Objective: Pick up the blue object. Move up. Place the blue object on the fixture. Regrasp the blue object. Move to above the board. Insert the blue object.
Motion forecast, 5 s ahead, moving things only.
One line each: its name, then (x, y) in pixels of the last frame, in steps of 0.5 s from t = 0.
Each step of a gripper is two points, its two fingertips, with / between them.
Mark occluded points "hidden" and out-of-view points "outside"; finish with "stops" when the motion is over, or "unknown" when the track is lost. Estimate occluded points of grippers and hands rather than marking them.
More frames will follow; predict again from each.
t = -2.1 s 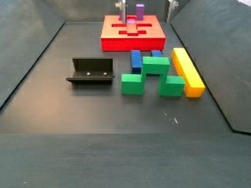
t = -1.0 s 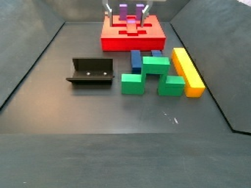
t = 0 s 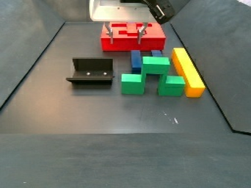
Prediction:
blue U-shaped block: (147, 62) (147, 62) (147, 62) (147, 62) (147, 62) (147, 61) (147, 61) (149, 61) (150, 58) (151, 53) (146, 41)
gripper: (111, 41)/(136, 42) (114, 44)/(139, 45) (118, 49)/(142, 49) (120, 54)/(143, 54) (120, 55)/(144, 55) (121, 56)/(144, 55) (128, 55)/(139, 55) (129, 55)/(139, 55) (130, 57)/(141, 56) (131, 46)/(142, 45) (126, 37)/(138, 36)

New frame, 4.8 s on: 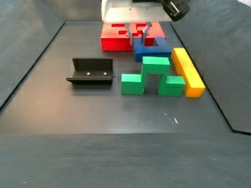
blue U-shaped block: (152, 50) (137, 28) (122, 13) (116, 10) (109, 10) (100, 10) (93, 23) (84, 35) (85, 43) (85, 51) (85, 59)
gripper: (130, 43)/(141, 43) (117, 23)/(129, 22) (100, 5)/(114, 5) outside outside outside (69, 7)/(83, 7) (62, 16)/(77, 18) (60, 30)/(74, 32) (62, 38)/(75, 39) (67, 44)/(80, 46)

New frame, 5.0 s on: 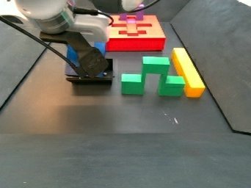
gripper: (67, 44)/(80, 46) (61, 45)/(90, 49) (47, 32)/(78, 36) (49, 24)/(78, 24) (61, 22)/(86, 19) (54, 18)/(81, 16) (50, 18)/(79, 16) (52, 16)/(81, 16) (55, 29)/(84, 30) (55, 40)/(84, 41) (58, 51)/(86, 51)

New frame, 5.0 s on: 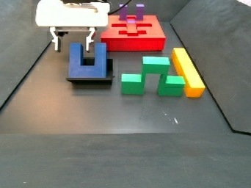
gripper: (58, 51)/(86, 51) (67, 51)/(80, 51) (68, 49)/(80, 49) (68, 48)/(81, 48) (64, 40)/(77, 40) outside outside outside outside outside outside

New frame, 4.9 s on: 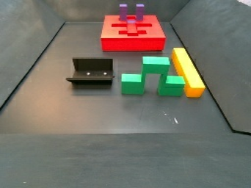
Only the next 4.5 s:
blue U-shaped block: hidden hidden hidden (130, 5) (132, 14) (134, 18) (134, 17) (134, 18) (134, 19) (135, 20)
gripper: outside outside outside outside (114, 2)/(125, 3) (118, 7)/(129, 8) (115, 6)/(126, 7) (115, 8)/(126, 9) (117, 7)/(128, 8) (118, 10)/(128, 11)

